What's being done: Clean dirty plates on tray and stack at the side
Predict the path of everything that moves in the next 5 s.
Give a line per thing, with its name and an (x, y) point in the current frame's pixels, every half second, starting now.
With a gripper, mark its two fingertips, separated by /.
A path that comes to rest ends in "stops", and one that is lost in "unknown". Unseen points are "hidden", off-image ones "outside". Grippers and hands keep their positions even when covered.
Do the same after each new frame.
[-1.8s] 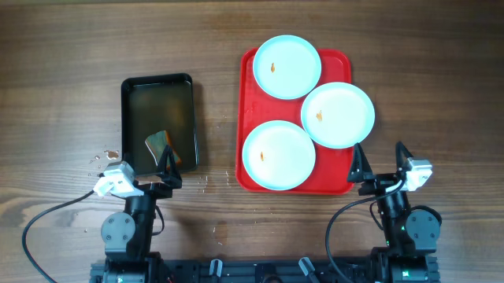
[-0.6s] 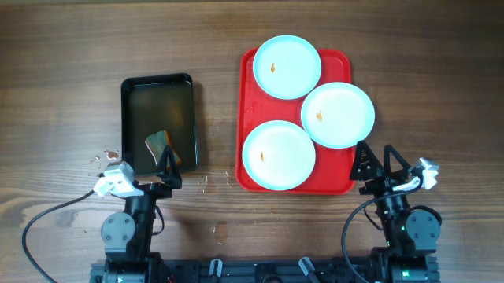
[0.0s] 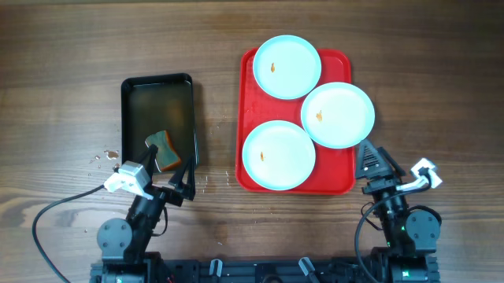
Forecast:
orange and green sponge: (163, 150) (163, 150) (163, 150) (163, 151) (162, 149) (165, 148) (169, 148) (170, 151) (168, 148) (190, 134) (230, 129)
robot's left gripper: (156, 146)/(191, 155) (130, 140)/(170, 138) (138, 135)/(175, 121) (151, 155)/(172, 145) (163, 149)/(163, 149) (164, 132)/(164, 132) (164, 144)/(166, 144) (161, 145)/(171, 143) (171, 158)/(171, 158) (180, 133)/(180, 133) (240, 135)/(240, 135)
robot's right gripper: (362, 141)/(376, 147) (352, 127)/(382, 134) (330, 102)/(358, 111) (281, 136)/(314, 136) (282, 136)/(314, 135) (281, 134)/(314, 134) (281, 134)/(314, 134) (281, 134)/(314, 134) (281, 134)/(314, 134) (285, 145)/(317, 147) (302, 155)/(319, 158)

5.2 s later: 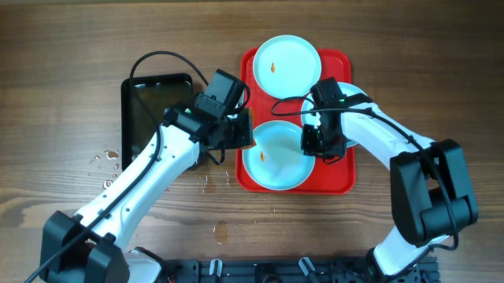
orange and green sponge: (247, 130) (266, 145) (268, 147) (257, 139) (205, 123) (152, 141) stops
light blue plate: (279, 155) (275, 146) (275, 145) (272, 146) (280, 148) (288, 134) (287, 127) (287, 127) (287, 127) (289, 127) (294, 129)
robot's left gripper: (244, 136)/(244, 136) (266, 146)/(266, 146) (266, 149)/(266, 149) (239, 142)/(239, 142) (199, 122)/(199, 122) (151, 138)/(151, 138) stops
robot's right gripper: (306, 153)/(313, 154) (306, 154)/(306, 154) (306, 154)/(306, 155) (305, 158)/(305, 158) (315, 152)/(315, 152) (325, 130)/(326, 130) (321, 124)/(321, 124) (319, 124)/(319, 124) (319, 124)/(319, 124) (316, 124)/(316, 124) (323, 126)/(323, 126)

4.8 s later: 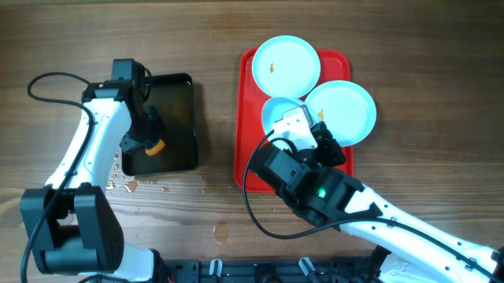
light blue plate: (291, 129) (298, 128) (303, 126) (400, 109) (425, 120) (426, 124) stops
light blue plate: (339, 113) (339, 113) (339, 113) (339, 113) (339, 113) (338, 114) (336, 114) (336, 115) (335, 125) (297, 146) (297, 145)
robot's right gripper: (322, 124)/(322, 124) (327, 124)/(327, 123) (326, 125)/(327, 125) (432, 120)/(432, 120) (456, 132)/(461, 140) (385, 110)/(395, 116) (374, 113)/(377, 114) (368, 117)/(375, 118) (369, 130)/(369, 130) (330, 149)/(338, 151) (328, 138)/(337, 138)

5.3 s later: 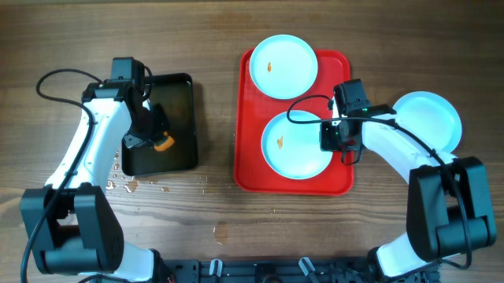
orange and green sponge: (162, 140) (197, 137) (211, 138) (185, 145) (178, 143) (216, 120) (258, 127) (289, 146) (267, 140) (230, 131) (166, 125)
robot's left gripper: (161, 137)/(161, 137) (176, 134)/(176, 134) (198, 139)/(198, 139) (178, 143)/(178, 143) (177, 147)/(177, 147) (199, 112)/(199, 112) (282, 134)/(282, 134) (289, 150)/(289, 150) (261, 144)/(261, 144) (232, 131)/(232, 131) (162, 122)/(162, 122)
robot's right gripper: (330, 143)/(330, 143) (329, 143)/(330, 143) (329, 143)/(330, 143) (329, 143)/(330, 143) (330, 144)/(330, 144) (330, 145)/(330, 145) (329, 145)/(330, 145) (330, 145)/(330, 145) (326, 151)/(326, 151) (326, 153)/(327, 153) (334, 152)/(334, 152)

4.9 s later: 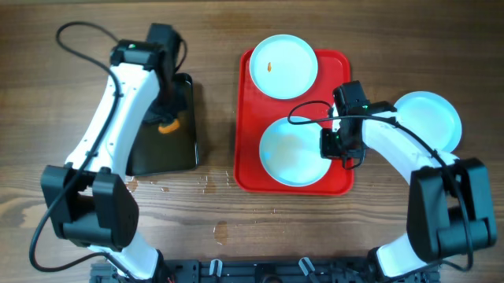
orange and green sponge: (167, 123) (157, 141) stops
light blue plate: (295, 151) (309, 126) (306, 118) (306, 118) (306, 119) (321, 114) (336, 109) (353, 106) (382, 113) (410, 121) (428, 125)
robot's left gripper: (168, 119)/(168, 119) (155, 138)/(155, 138) stops
robot's right gripper: (329, 154)/(329, 154) (340, 118)/(340, 118) (330, 115)/(330, 115) (328, 115)/(328, 115) (328, 115)/(328, 115) (327, 115)/(328, 115) (329, 117)/(330, 117) (421, 112)/(422, 112) (446, 135)/(457, 149) (337, 85)/(355, 87) (303, 68)/(318, 67)

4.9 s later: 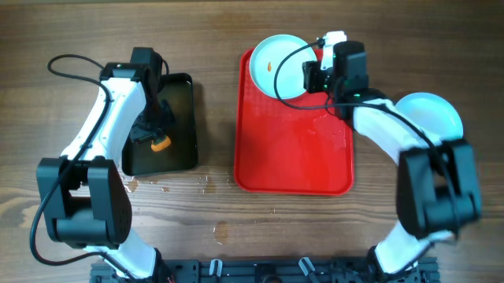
orange and green sponge: (159, 141) (160, 141) (160, 141) (160, 140) (162, 136) (165, 131) (168, 126) (173, 129) (176, 140) (175, 145) (174, 137)
light blue plate: (283, 67) (279, 86) (294, 133) stops
robot's left gripper: (158, 137)/(158, 137) (159, 137)/(159, 137) (159, 138)/(159, 138) (159, 137)/(159, 137) (165, 131)/(165, 131) (175, 143)/(175, 143) (168, 120)/(168, 120) (182, 122)/(182, 122) (171, 139)/(175, 138) (169, 147)/(180, 145) (173, 140)/(173, 140)
robot's right gripper: (303, 65)/(321, 63) (311, 85)/(311, 85) (321, 141)/(336, 144) (326, 129)/(329, 129) (326, 132)/(327, 132) stops

